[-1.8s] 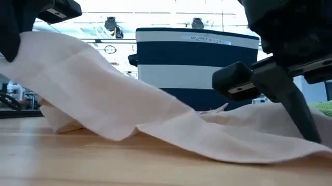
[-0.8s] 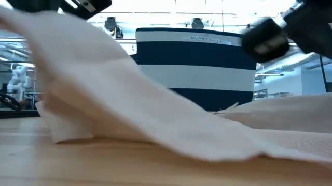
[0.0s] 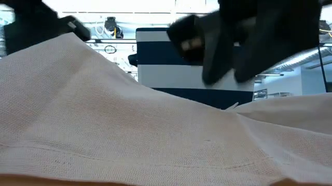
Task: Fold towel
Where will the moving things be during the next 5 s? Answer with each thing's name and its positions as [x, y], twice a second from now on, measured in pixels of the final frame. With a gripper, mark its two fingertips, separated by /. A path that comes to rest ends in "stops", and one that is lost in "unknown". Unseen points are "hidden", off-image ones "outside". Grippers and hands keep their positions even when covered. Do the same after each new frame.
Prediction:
pale pink towel: [166, 127] [169, 127] [171, 125] [174, 124] [176, 125] [186, 127] [192, 125] [174, 120] [162, 119] [159, 119] [161, 127]
robot's left gripper: [21, 80]/outside [21, 114]/outside [55, 112]/[11, 103] [90, 118]/[50, 111] [106, 110]/[23, 83] [108, 177]/outside [36, 180]/[32, 181] outside outside outside outside
robot's right gripper: [234, 79]/[209, 81] [271, 147]/[247, 145] [305, 150]/[280, 149] [309, 138]/[283, 139] [301, 137]/[277, 138] [299, 136]/[275, 137] [298, 135]/[274, 136] [247, 75]/[226, 77] [187, 79]/[174, 76] [161, 99]/[153, 94] [169, 92]/[158, 92]

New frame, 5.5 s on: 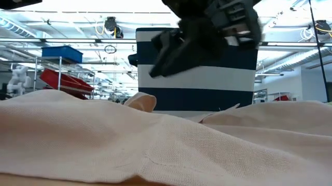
robot's left gripper: outside [39, 49]/outside [76, 95]/[45, 104] [83, 130]/[51, 142] [81, 87]/[60, 95] [65, 89]/[39, 96] [21, 117]/outside outside outside outside outside
robot's right gripper: [162, 76]/[152, 76] [130, 51]/[125, 52] [131, 88]/[125, 89] [118, 124]/[114, 123] [122, 121]/[121, 116] [124, 88]/[121, 84] [240, 133]/[214, 133] [313, 143]/[264, 144] outside/[300, 154] outside outside

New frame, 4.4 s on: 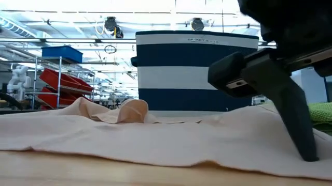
pale pink towel: [165, 135] [166, 140] [166, 142] [166, 143] [166, 143] [167, 106] [195, 33] [214, 21] [188, 32] [192, 38] [189, 53]
robot's left gripper: outside outside outside outside outside [4, 66]/[4, 66] outside outside outside outside outside
robot's right gripper: outside/[331, 185] outside outside outside outside outside outside outside outside outside outside

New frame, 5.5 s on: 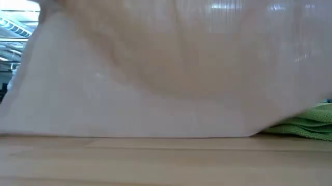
pale pink towel: [176, 67] [182, 90] [182, 90] [175, 103] [172, 111] [169, 114] [169, 116] [169, 120] stops
robot's left gripper: outside [46, 42]/[46, 42] [80, 54]/[80, 54] [103, 64]/[103, 64] [102, 70]/[102, 70] [83, 92]/[83, 92] [87, 82]/[87, 82] [95, 79]/[91, 82] [66, 73]/[46, 69] [29, 97]/outside [25, 130]/outside
robot's right gripper: outside outside [297, 41]/[297, 41] [244, 64]/[244, 64] [236, 90]/[236, 90] [226, 92]/[226, 92] [226, 92]/[226, 92] [232, 94]/[227, 92] [247, 80]/[239, 81] [280, 81]/[268, 84] [287, 80]/[273, 82]

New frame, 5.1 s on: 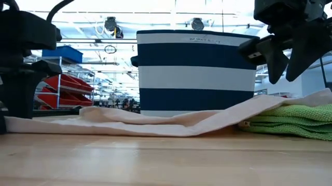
pale pink towel: [169, 120] [174, 120] [176, 120] [176, 120] [176, 120] [176, 120] [179, 111] [188, 66] [196, 30] [197, 44] [181, 80]
robot's left gripper: [28, 131]/[0, 138] [34, 130]/[22, 134] [27, 133]/[26, 133] [25, 133]/[25, 133] [24, 133]/[24, 133] [25, 133]/[25, 133] [40, 119]/[40, 119] [81, 7]/[81, 7] outside outside [60, 55]/[59, 55]
robot's right gripper: [287, 80]/[273, 83] [299, 89]/[285, 91] [327, 94]/[310, 96] [322, 96]/[306, 97] [325, 99]/[308, 100] [322, 101]/[313, 101] [319, 105]/[319, 105] outside outside outside outside

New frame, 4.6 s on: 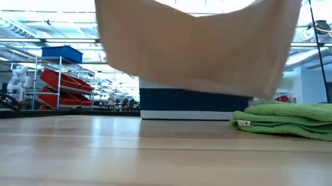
pale pink towel: [197, 47] [176, 89] [175, 109] [174, 123] [174, 126] [174, 128] stops
robot's left gripper: outside [49, 63]/[49, 63] [31, 86]/[31, 86] outside outside outside outside outside outside outside outside
robot's right gripper: outside outside outside outside [271, 65]/[263, 69] [259, 97]/[255, 97] [258, 118]/[253, 117] [253, 112]/[252, 112] [257, 106]/[252, 107] [259, 115]/[249, 117] [261, 118]/[259, 118]

